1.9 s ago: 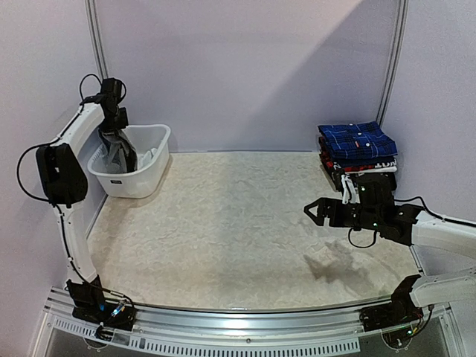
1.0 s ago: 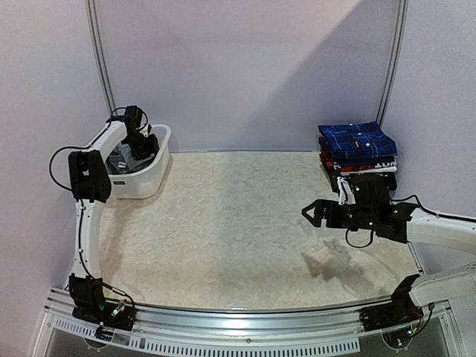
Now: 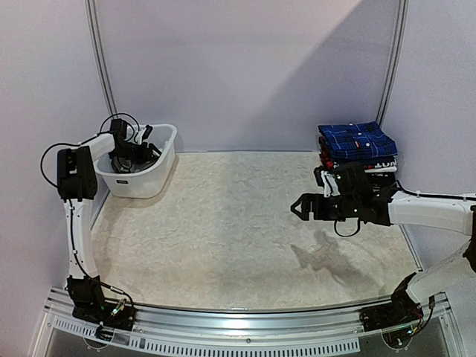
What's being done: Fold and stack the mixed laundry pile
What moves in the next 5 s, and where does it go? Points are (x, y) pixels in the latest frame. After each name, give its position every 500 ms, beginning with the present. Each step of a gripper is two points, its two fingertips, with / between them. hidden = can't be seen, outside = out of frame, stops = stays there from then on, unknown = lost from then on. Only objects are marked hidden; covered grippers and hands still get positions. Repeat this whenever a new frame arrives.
white t-shirt: hidden hidden hidden hidden (155, 143) (149, 120) (170, 123) (205, 170) (199, 193) (216, 208) (216, 208)
robot's left gripper: (156, 157)/(163, 156) (164, 149)/(171, 149) (169, 153)/(172, 154) (171, 150)/(171, 150) (155, 116)/(155, 116) (144, 86)/(144, 86) (161, 66)/(162, 66) (199, 143)/(200, 143) (187, 158)/(188, 158) (212, 173)/(236, 180) (219, 197)/(232, 207)
robot's right gripper: (291, 209)/(314, 210) (289, 213)/(312, 214) (284, 216)/(307, 216) (284, 217)/(306, 217) (283, 216)/(305, 216) (282, 216)/(305, 215) (282, 208)/(304, 208) (280, 206)/(301, 205) (267, 212)/(287, 210) (274, 202)/(296, 200) (273, 207)/(295, 205)

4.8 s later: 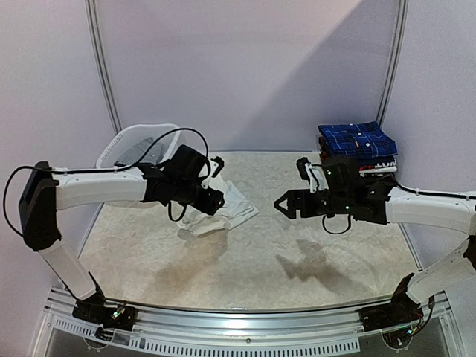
white t-shirt: (216, 208) (216, 208) (216, 208) (216, 208) (227, 198) (229, 204) (228, 205) (232, 182) (247, 184) (251, 213) (240, 249)
robot's left gripper: (206, 194)/(223, 204) (232, 192)/(243, 201) (235, 199)/(243, 206) (237, 195)/(237, 196) (231, 137)/(232, 137) (231, 139)/(231, 140) (225, 142)/(226, 142) (209, 119)/(209, 119) (195, 81)/(195, 81) (182, 166)/(183, 166) (161, 206)/(174, 207)
robot's right gripper: (274, 206)/(295, 204) (276, 212)/(297, 209) (278, 213)/(300, 210) (275, 214)/(296, 212) (242, 196)/(263, 192) (232, 192)/(253, 188) (234, 178)/(234, 178) (242, 144)/(242, 144) (278, 79)/(278, 78) (245, 152)/(246, 152) (228, 179)/(238, 178)

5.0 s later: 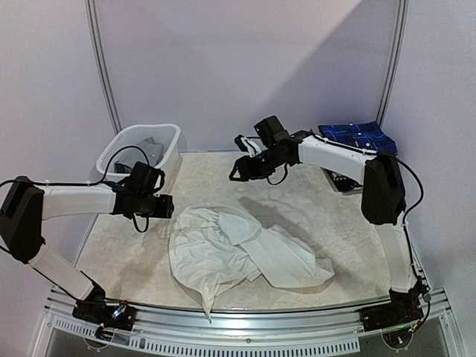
white t-shirt: (239, 252) (239, 252) (239, 252) (239, 252) (239, 252) (237, 251) (234, 249) (232, 248) stops
robot's left gripper: (158, 208)/(174, 209) (152, 191)/(179, 195) (238, 205)/(256, 217) (259, 220)/(274, 230) (258, 225)/(258, 225) (231, 197)/(231, 198) (188, 170)/(189, 170) (184, 168)/(185, 168) (185, 170)/(186, 170) (179, 164)/(179, 164) (172, 159)/(173, 159)
robot's right gripper: (231, 178)/(242, 177) (272, 178)/(292, 176) (314, 202)/(336, 203) (323, 208)/(344, 210) (323, 211)/(344, 212) (303, 231)/(325, 226) (262, 269)/(280, 257) (263, 293)/(278, 283) (276, 276)/(279, 274) (285, 266)/(286, 265) (319, 226)/(319, 226)

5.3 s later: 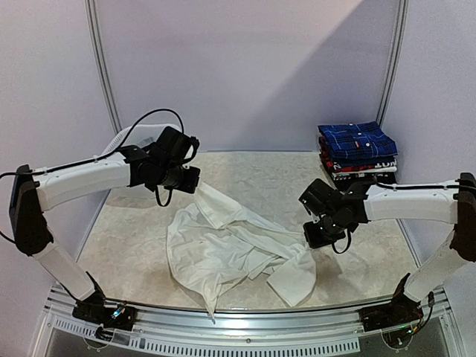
white t-shirt: (234, 249) (234, 249) (234, 249) (235, 249) (241, 248) (241, 248) (241, 248) (241, 248) (241, 248) (243, 248) (246, 247)
robot's left gripper: (192, 180)/(193, 180) (197, 185)/(197, 186) (196, 191)/(196, 192) (196, 194)/(196, 195) (194, 198)/(194, 198) (195, 202)/(195, 203) stops
robot's right gripper: (311, 241)/(316, 239) (267, 244)/(285, 236) (261, 294)/(279, 284) (279, 294)/(297, 288) (316, 272)/(335, 266) (282, 268)/(298, 265) (282, 277)/(296, 276) (289, 275)/(302, 274) (305, 268)/(314, 268) (328, 266)/(329, 267) (339, 259)/(340, 259)

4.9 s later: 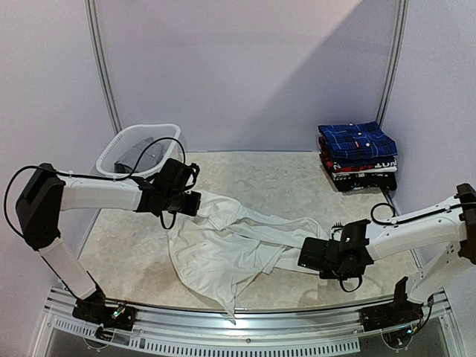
white t-shirt: (244, 248) (244, 238) (241, 220) (237, 187) (243, 168) (266, 187) (273, 226) (271, 234) (271, 234) (271, 234) (259, 236)
robot's left gripper: (194, 202)/(195, 202) (181, 177)/(181, 178) (137, 143)/(137, 143) (92, 75)/(92, 75) (67, 9)/(67, 9) (154, 50)/(154, 50) (193, 151)/(214, 153) (183, 150)/(206, 152) (166, 228)/(188, 235) (175, 237)/(181, 238) (151, 230)/(155, 231)
robot's right gripper: (336, 265)/(336, 265) (357, 216)/(357, 216) (377, 174)/(377, 175) (380, 103)/(381, 103) (431, 37)/(431, 38) (378, 96)/(379, 97) (331, 155)/(350, 157) (317, 151)/(339, 155) (298, 206)/(318, 205) (297, 211)/(315, 210) (300, 217)/(319, 215)

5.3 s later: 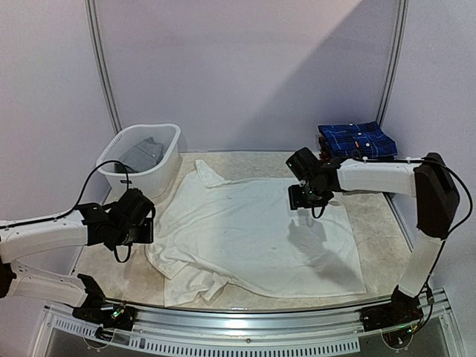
robot's left gripper: (133, 228)/(151, 229) (146, 228)/(164, 231) (156, 229)/(172, 231) (157, 229)/(173, 231) (157, 229)/(173, 231) (182, 212)/(196, 214) (202, 186)/(212, 184) (204, 186)/(214, 182) (205, 189)/(212, 186) (209, 184)/(210, 184) (218, 157)/(218, 157)
robot's right gripper: (293, 203)/(312, 201) (298, 200)/(308, 198) (303, 198)/(311, 196) (310, 189)/(316, 187) (319, 175)/(330, 172) (296, 185)/(310, 182) (303, 214)/(318, 211) stops

